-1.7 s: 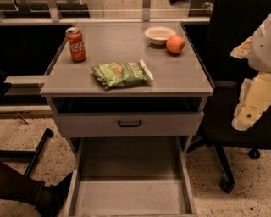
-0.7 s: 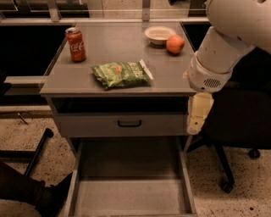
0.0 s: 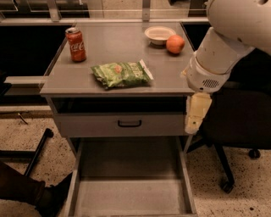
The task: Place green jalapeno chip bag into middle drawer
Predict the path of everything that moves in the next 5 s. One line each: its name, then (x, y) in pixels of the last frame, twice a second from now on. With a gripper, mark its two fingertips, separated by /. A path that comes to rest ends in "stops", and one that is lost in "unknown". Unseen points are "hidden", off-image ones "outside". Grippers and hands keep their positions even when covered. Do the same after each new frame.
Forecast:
green jalapeno chip bag: (122, 75) (122, 75) (122, 75) (122, 75) (122, 75) (122, 75) (122, 75) (122, 73) (120, 68) (124, 63) (127, 64)
robot gripper: (190, 131)/(182, 74) (165, 119)/(160, 62) (151, 110)/(146, 55) (141, 102)/(136, 51) (132, 95)/(126, 47) (128, 88)/(119, 42) (127, 88)/(118, 46) (127, 86)/(118, 53) (123, 76)/(119, 61) (127, 69)/(125, 55) (131, 70)/(129, 55)

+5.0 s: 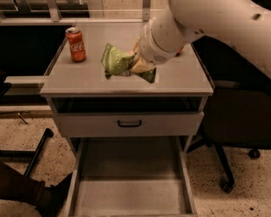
green jalapeno chip bag: (127, 64) (135, 103) (138, 118) (140, 129) (145, 155) (145, 167) (141, 170) (134, 174) (127, 178) (124, 181) (123, 183)
robot gripper: (131, 70)/(129, 55) (138, 110)/(136, 95) (140, 125)/(139, 111) (142, 136)/(141, 121) (149, 162)/(148, 149) (149, 174)/(148, 161) (144, 177)/(144, 164) (137, 180)/(137, 169) (129, 185)/(130, 173) (126, 188)/(127, 177) (124, 189)/(125, 178)

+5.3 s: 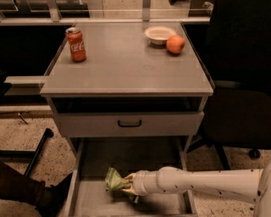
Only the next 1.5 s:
robot gripper: (122, 190)/(123, 179) (122, 190)/(123, 179) (121, 192)/(123, 177) (119, 195)/(123, 174)

